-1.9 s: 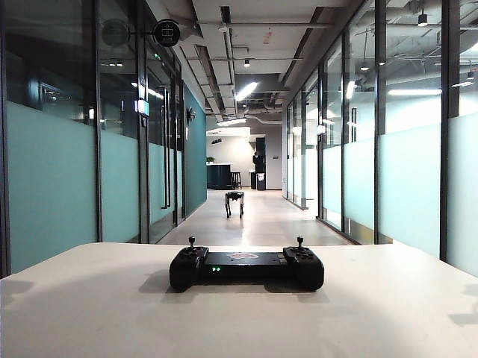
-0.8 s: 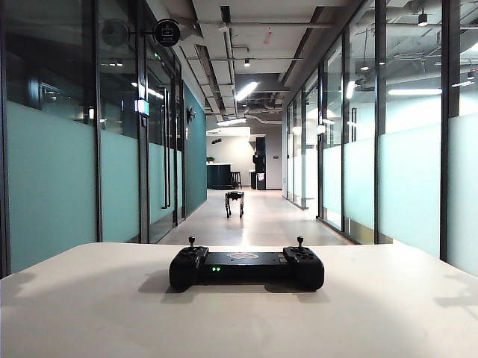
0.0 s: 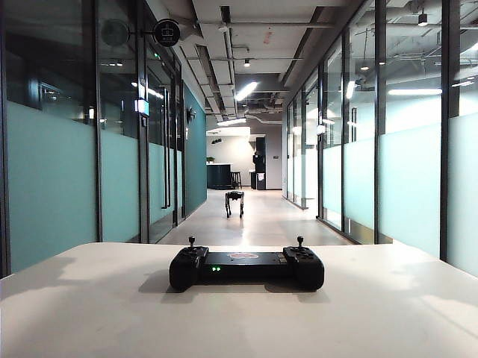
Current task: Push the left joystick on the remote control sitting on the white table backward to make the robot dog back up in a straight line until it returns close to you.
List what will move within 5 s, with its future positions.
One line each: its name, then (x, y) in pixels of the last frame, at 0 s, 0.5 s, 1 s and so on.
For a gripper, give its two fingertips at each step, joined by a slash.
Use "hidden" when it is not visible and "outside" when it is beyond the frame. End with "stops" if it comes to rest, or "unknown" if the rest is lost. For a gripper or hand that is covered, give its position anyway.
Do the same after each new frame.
robot's left gripper: outside (41, 107)/(41, 107) (110, 135)/(110, 135) (135, 151)/(135, 151) (150, 166)/(150, 166) stops
robot's right gripper: outside (429, 100)/(430, 100) (398, 147)/(400, 147) (360, 207)/(361, 207) (305, 238)/(350, 242) (292, 249)/(336, 253) (281, 261)/(323, 265) (275, 272)/(317, 276) (284, 274)/(311, 277) (281, 275)/(312, 276) (276, 270)/(313, 267)

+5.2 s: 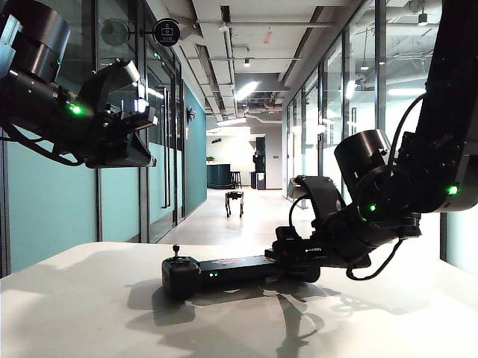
black remote control: (240, 271) (240, 271) (240, 271) (240, 272) (244, 271) (258, 266) (264, 265) (270, 263) stops
robot's left gripper: (153, 163)/(153, 163) (153, 163)/(153, 163) (153, 163)/(153, 163) (153, 163)/(153, 163) (155, 163)/(155, 163) (155, 164)/(155, 164) (184, 191)/(184, 191) (209, 223)/(209, 223) (201, 231)/(201, 231) (214, 227)/(214, 227) (222, 238)/(222, 238)
robot's right gripper: (275, 267)/(312, 264) (285, 276)/(328, 270) (278, 267)/(316, 264) (284, 266)/(307, 264) (287, 266)/(308, 264) (302, 261)/(325, 259) (309, 261)/(334, 259) (312, 260)/(337, 259) stops

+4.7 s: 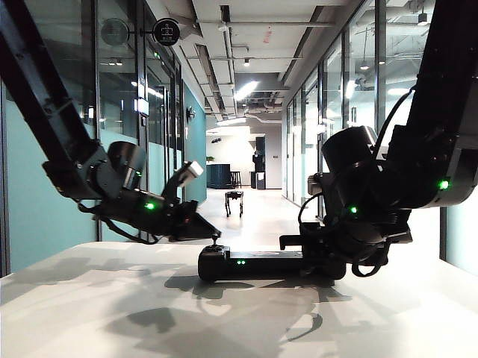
robot dog: (235, 203) (235, 203) (235, 203) (235, 203) (234, 204) (233, 205) (232, 207) (231, 209) (230, 212) (229, 216) (229, 220)

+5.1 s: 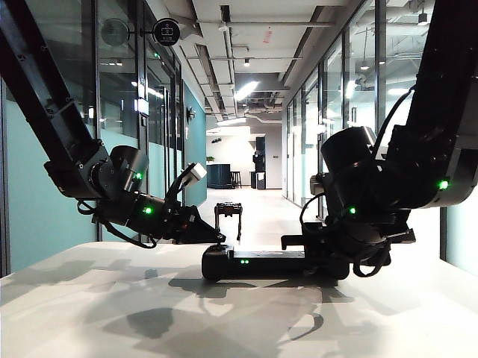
robot dog: (229, 221) (228, 225) (228, 230) (228, 236) (229, 243) (229, 252) (229, 260) stops
robot's left gripper: (225, 240)/(225, 240) (226, 240)/(226, 240) (226, 240)/(226, 240) (226, 240)/(226, 240) (225, 240)/(225, 240) (225, 240)/(225, 240) (216, 243)/(216, 243) (188, 210)/(188, 210) (176, 174)/(176, 174) (159, 146)/(159, 146) (129, 124)/(129, 124)
robot's right gripper: (318, 259)/(343, 258) (318, 259)/(343, 258) (318, 259)/(344, 258) (318, 259)/(343, 258) (318, 259)/(343, 258) (318, 259)/(344, 259) (318, 259)/(344, 258) (312, 259)/(345, 259) (307, 251)/(347, 249) (330, 210)/(331, 210) (347, 188)/(348, 188)

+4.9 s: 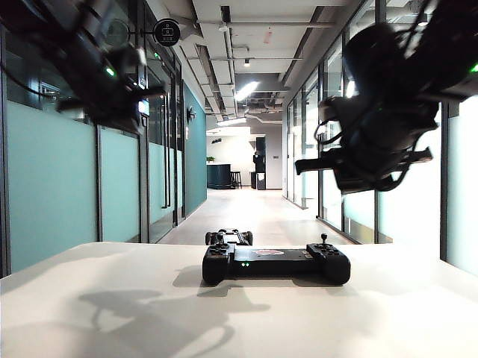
robot's left gripper: (138, 131)/(138, 131) (88, 103)/(88, 103) (30, 114)/(30, 114) outside outside stops
robot's right gripper: (340, 191)/(341, 191) (361, 159)/(362, 158) (358, 134)/(359, 134) (376, 147)/(377, 147) (407, 139)/(408, 139) (418, 134)/(419, 134) (465, 142)/(466, 142) outside outside outside outside

